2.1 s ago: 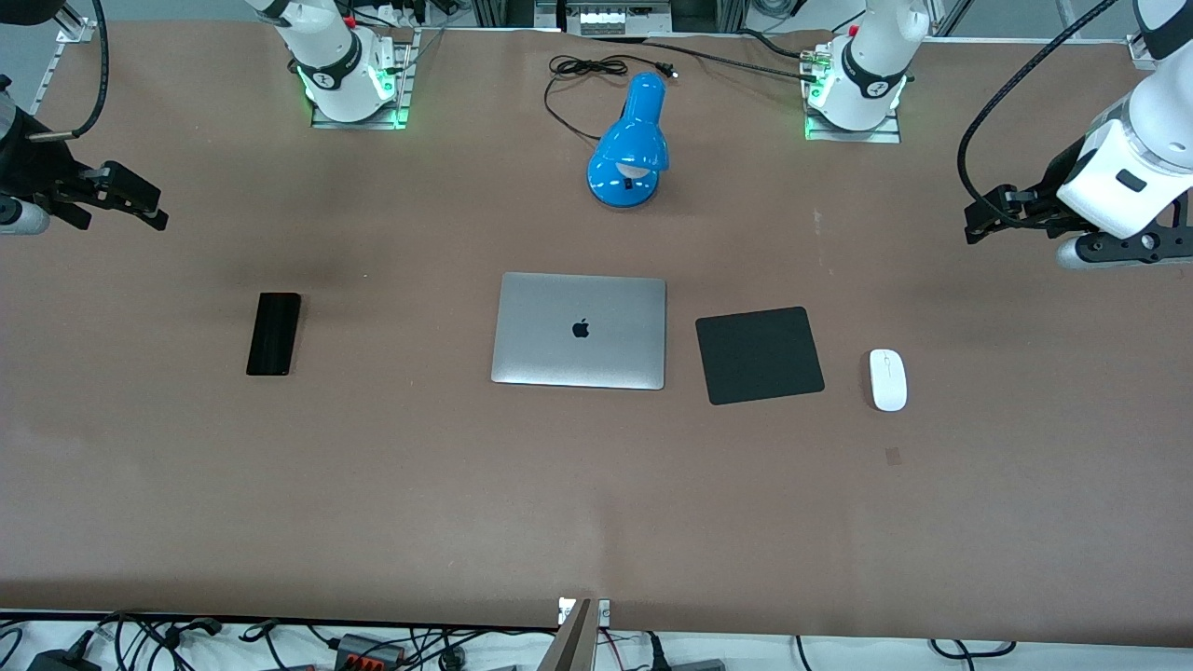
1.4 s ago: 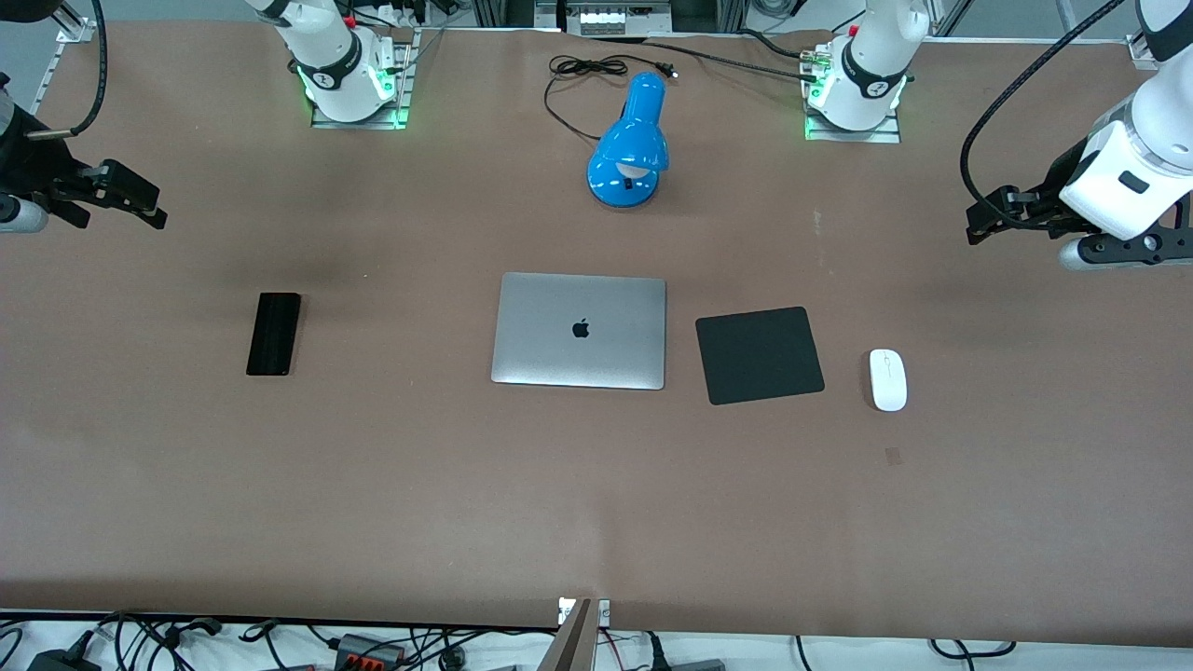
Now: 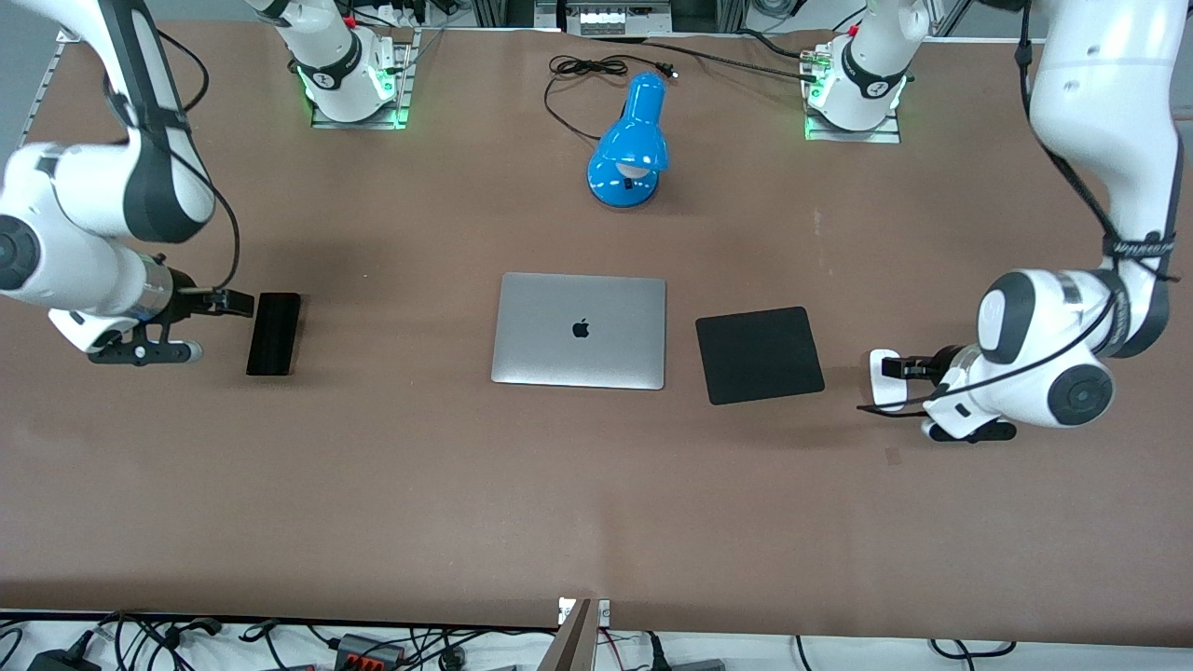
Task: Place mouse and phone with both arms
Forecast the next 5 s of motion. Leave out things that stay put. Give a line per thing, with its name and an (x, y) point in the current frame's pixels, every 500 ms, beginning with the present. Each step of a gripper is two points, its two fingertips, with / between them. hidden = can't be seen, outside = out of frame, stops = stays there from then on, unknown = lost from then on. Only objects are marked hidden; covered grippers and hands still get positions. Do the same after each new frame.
black smartphone: (274, 334) (274, 334) (274, 334) (274, 334) (274, 334) (274, 334) (273, 332) (272, 330) (318, 334) (373, 339) (405, 335)
white computer mouse: (887, 378) (887, 378) (887, 378) (887, 378) (887, 378) (887, 382) (854, 372) (800, 354) (781, 350) (769, 349) (769, 349)
robot's left gripper: (886, 363)/(937, 362) (875, 374)/(924, 373) (863, 378)/(911, 379) (863, 376)/(910, 379) (864, 375)/(907, 379) (871, 378)/(902, 381) (824, 376)/(855, 381) (775, 349)/(806, 352) (758, 344)/(789, 347) (751, 345)/(781, 349) (752, 349)/(800, 354)
robot's right gripper: (190, 311)/(247, 311) (218, 326)/(268, 329) (243, 330)/(289, 336) (248, 331)/(293, 337) (249, 330)/(295, 336) (252, 330)/(297, 335) (255, 331)/(293, 335) (254, 328)/(292, 332) (258, 333)/(301, 335) (355, 334)/(396, 338) (411, 332)/(450, 338)

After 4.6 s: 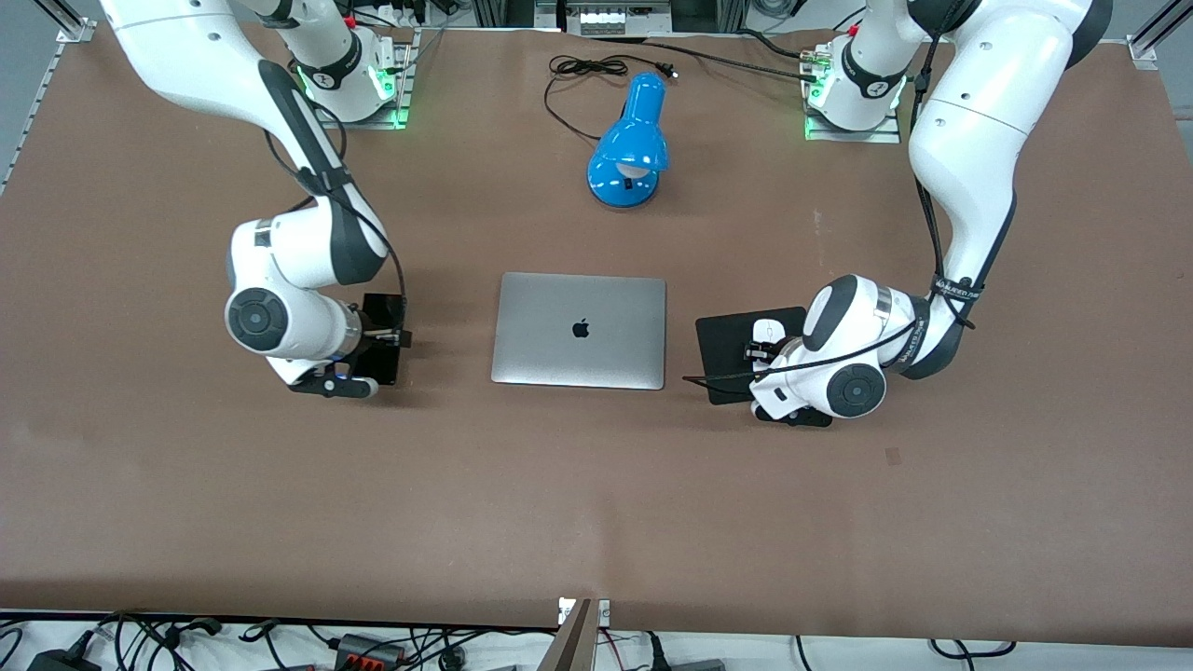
black smartphone: (378, 339) (408, 335) (438, 330) (462, 325) stops
robot's left gripper: (750, 345)/(782, 349) (756, 350)/(804, 354) (844, 356)/(900, 355) (966, 293)/(1033, 284) (956, 275)/(1024, 268) (952, 261)/(1023, 254) (981, 273)/(1054, 264) (984, 277)/(1058, 268) (988, 278)/(1061, 269) (985, 269)/(1059, 260) (985, 268)/(1059, 260)
robot's right gripper: (361, 336)/(401, 339) (415, 330)/(454, 336) (425, 323)/(462, 330) (442, 320)/(479, 326) (445, 316)/(483, 323) (444, 317)/(481, 322) (433, 318)/(480, 324) (379, 335)/(434, 343) (270, 346)/(338, 351) (138, 344)/(206, 353) (47, 333)/(121, 336)

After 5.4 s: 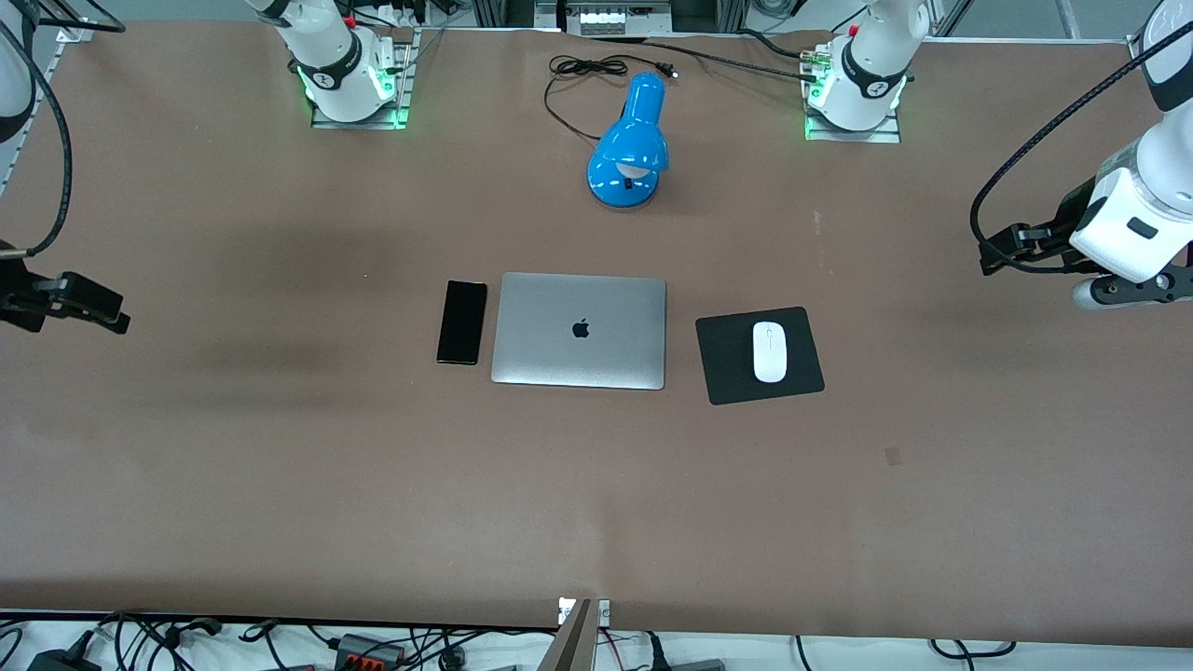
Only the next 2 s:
robot's right gripper: (46, 324)/(124, 326) (65, 273)/(141, 274) (80, 227)/(153, 228) stops

